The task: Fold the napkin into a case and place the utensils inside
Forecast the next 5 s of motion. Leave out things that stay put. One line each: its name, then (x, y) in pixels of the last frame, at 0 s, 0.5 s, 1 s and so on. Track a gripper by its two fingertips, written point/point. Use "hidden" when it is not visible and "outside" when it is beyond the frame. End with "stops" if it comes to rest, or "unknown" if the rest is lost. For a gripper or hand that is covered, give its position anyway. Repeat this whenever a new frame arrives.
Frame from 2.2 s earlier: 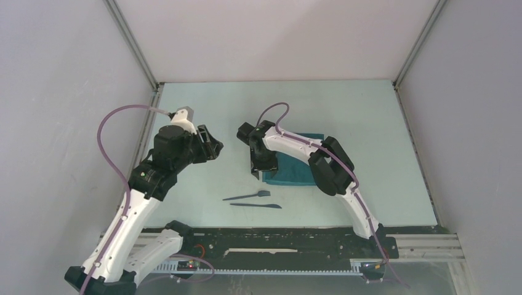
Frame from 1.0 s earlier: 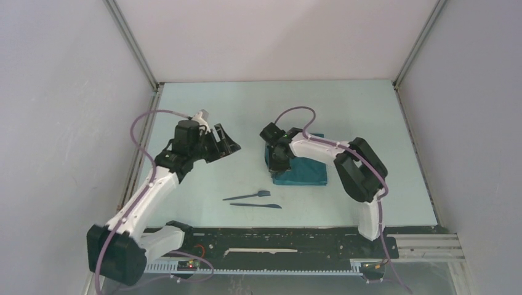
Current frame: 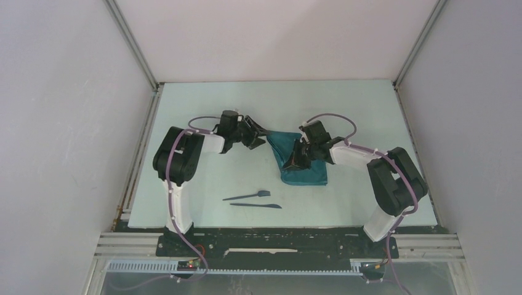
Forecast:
teal cloth napkin: (300, 157) (301, 157) (301, 158) (303, 160) (306, 161) (308, 161) stops
robot's left gripper: (265, 141)/(270, 133) (268, 139)/(271, 135) (272, 135)/(272, 134) (284, 132)/(284, 132) (295, 136)/(295, 136) (300, 138)/(300, 138) stops
robot's right gripper: (284, 168)/(284, 168) (286, 169)/(286, 169) (287, 171)/(287, 171) (291, 179)/(291, 179) (293, 181)/(293, 181) (295, 182)/(295, 182) (297, 182)/(297, 182) (300, 182)/(300, 182) (302, 182)/(302, 182) (308, 180)/(312, 182) (297, 167)/(304, 171)

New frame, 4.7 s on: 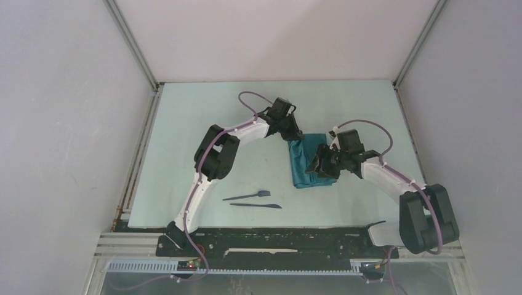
robot's left gripper: (303, 138)/(303, 138) (302, 138)/(304, 138) (302, 132)/(312, 128) (297, 127)/(297, 127) (298, 135)/(298, 135) (297, 138)/(302, 135) (290, 145)/(295, 142) (301, 172)/(302, 171) (300, 182)/(300, 182) (296, 185)/(298, 185) (309, 170)/(328, 174)
robot's right gripper: (307, 171)/(317, 175) (294, 170)/(298, 172) (294, 172)/(297, 174) (295, 171)/(297, 173) (296, 170)/(298, 172) (305, 150)/(308, 154) (307, 133)/(312, 138) (307, 135)/(308, 136) (306, 135)/(315, 142) (327, 159)/(337, 168) (351, 162)/(362, 175)

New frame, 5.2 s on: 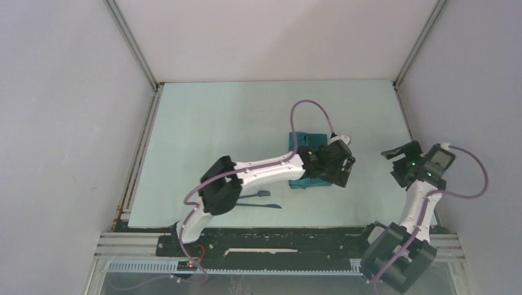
robot's left gripper: (326, 174)/(344, 180) (316, 176)/(331, 182) (314, 176)/(331, 184) (319, 176)/(334, 184) (325, 179)/(335, 185) (327, 182)/(330, 183) (320, 184)/(320, 184) (322, 180)/(322, 180) stops
robot's right gripper: (382, 153)/(391, 171) (375, 149)/(383, 164) (363, 149)/(373, 164) (363, 150)/(373, 164) (364, 149)/(373, 163) (364, 150)/(372, 164) (348, 150)/(357, 165) (325, 152)/(333, 167) (323, 154)/(327, 164) (324, 154)/(326, 160) (324, 156)/(324, 156)

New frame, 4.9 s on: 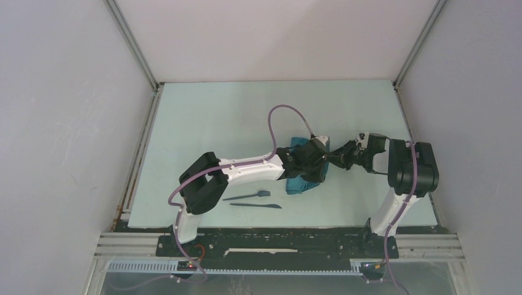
teal cloth napkin: (308, 165) (304, 165) (300, 166) (297, 167) (295, 167) stops
robot's left gripper: (323, 180)/(323, 180) (317, 187)/(317, 187) (313, 186)/(313, 186) (300, 187)/(300, 187) (292, 188)/(292, 188) (277, 182)/(292, 182) (281, 169)/(300, 172) (284, 175)/(287, 176) (282, 183)/(282, 183) stops
robot's right gripper: (324, 155)/(324, 157) (320, 154)/(320, 154) (306, 152)/(306, 152) (298, 156)/(298, 156) (294, 156)/(294, 156) (292, 153)/(292, 153) (292, 154)/(292, 154) (290, 155)/(290, 155) (288, 148)/(296, 154) (288, 138)/(297, 142) (286, 141)/(294, 144)

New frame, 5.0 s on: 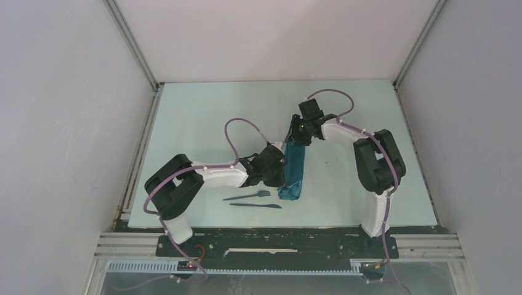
teal cloth napkin: (292, 170) (292, 170) (291, 170) (292, 172) (293, 172) (290, 170) (291, 171) (294, 170) (306, 180) (310, 187) (310, 187)
robot's left gripper: (285, 183)/(285, 183) (285, 184)/(285, 184) (281, 183)/(289, 183) (272, 165)/(282, 162) (276, 155)/(285, 154) (275, 162)/(289, 160) (280, 167)/(287, 166) (285, 168)/(287, 167) (298, 183)/(300, 180) (270, 177)/(275, 173) (261, 178)/(268, 175)
robot's right gripper: (286, 141)/(295, 144) (288, 145)/(292, 145) (289, 144)/(289, 144) (288, 146)/(288, 146) (288, 147)/(288, 147) (288, 143)/(288, 143) (287, 144)/(287, 144) (294, 147)/(307, 152) (305, 163)/(317, 169) (293, 158)/(301, 157) (292, 163)/(302, 161)

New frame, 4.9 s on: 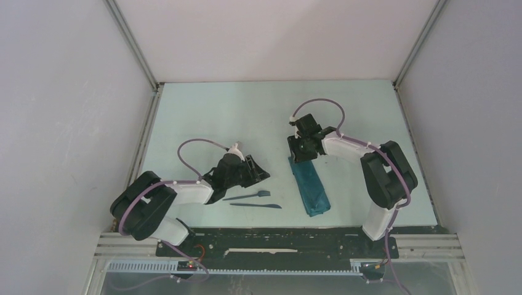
robot's left gripper: (262, 177)/(268, 174) (260, 179)/(267, 176) (261, 179)/(268, 176) (261, 179)/(268, 176) (273, 167)/(282, 165) (287, 170)/(294, 170) (284, 168)/(291, 166) (287, 169)/(294, 167) (289, 171)/(296, 171) (294, 167)/(300, 169) (294, 169)/(301, 172)
robot's right gripper: (293, 163)/(302, 160) (291, 165)/(301, 162) (292, 166)/(297, 164) (292, 164)/(295, 163) (295, 162)/(295, 162) (298, 164)/(298, 164) (298, 166)/(298, 166) (299, 166)/(299, 166) (304, 165)/(304, 165) stops

